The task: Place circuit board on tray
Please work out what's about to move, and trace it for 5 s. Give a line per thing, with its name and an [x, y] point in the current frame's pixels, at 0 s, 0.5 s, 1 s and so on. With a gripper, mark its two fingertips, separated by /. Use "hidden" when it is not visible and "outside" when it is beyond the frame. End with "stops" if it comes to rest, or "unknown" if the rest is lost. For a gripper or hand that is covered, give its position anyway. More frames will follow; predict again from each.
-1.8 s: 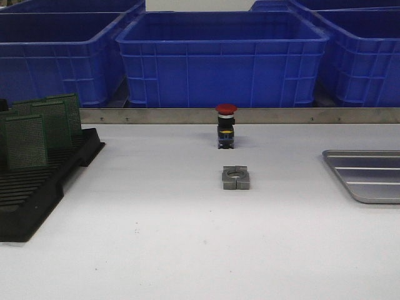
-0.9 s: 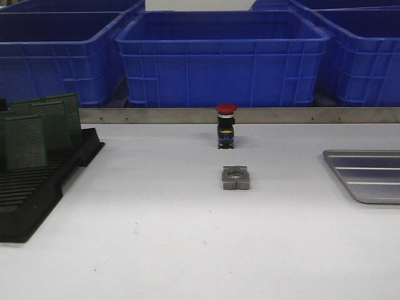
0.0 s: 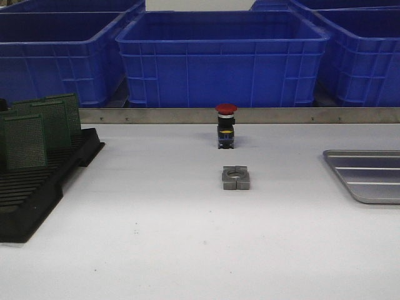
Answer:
green circuit board: hidden hidden hidden hidden hidden [49, 128] [88, 118] [127, 108] [126, 110] stops
robot's left gripper: outside outside outside outside outside [28, 120]/[28, 120] [123, 86]/[123, 86] [132, 86]/[132, 86] stops
robot's right gripper: outside outside outside outside outside outside outside outside outside outside [326, 47]/[350, 45]

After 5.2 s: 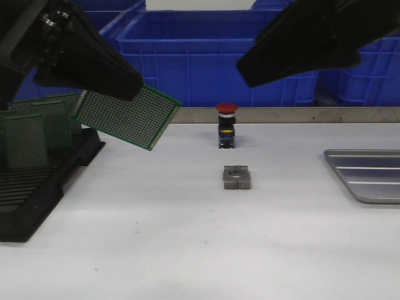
green circuit board: [127, 111] [127, 111] [124, 114] [192, 103] [334, 125] [369, 170] [369, 175] stops
green circuit board: [26, 142] [26, 142] [26, 142] [26, 142] [26, 142] [26, 142] [26, 142] [26, 142] [26, 142] [29, 125] [79, 90]
robot's left gripper: [132, 85]/[132, 86] [132, 85]/[132, 85] [132, 83]/[132, 87] [110, 50]/[121, 79] [108, 47]/[119, 75] [101, 55]/[107, 88] [16, 53]/[18, 89] [19, 78]/[16, 104] [41, 122]/[37, 141] [37, 126]/[36, 126] [87, 67]/[87, 67]
robot's right gripper: [257, 60]/[271, 44] [170, 108]/[181, 87] [160, 115]/[160, 115] [210, 107]/[211, 107] [355, 133]/[355, 133] [376, 154]/outside [395, 132]/outside [395, 131]/outside [394, 131]/outside [394, 131]/outside [345, 103]/[364, 107]

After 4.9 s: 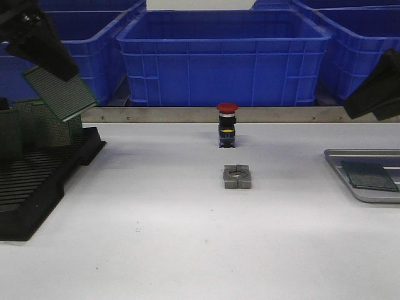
green circuit board: [60, 88] [157, 95] [194, 94] [262, 107] [330, 120] [367, 153] [376, 181] stops
robot's left gripper: [71, 72]/[71, 73] [164, 72]/[164, 73] [209, 68]/[209, 69] [212, 65]/[211, 67] [174, 43]/[172, 48] [171, 42]/[169, 47] [130, 24]/[130, 24] outside outside outside outside
robot's right gripper: [362, 107]/[384, 113] [268, 117]/[282, 110] [211, 129]/[229, 112] [211, 111]/[212, 111] [292, 137]/[293, 137] [384, 154]/[397, 160] outside [397, 5]/[397, 5] outside outside outside

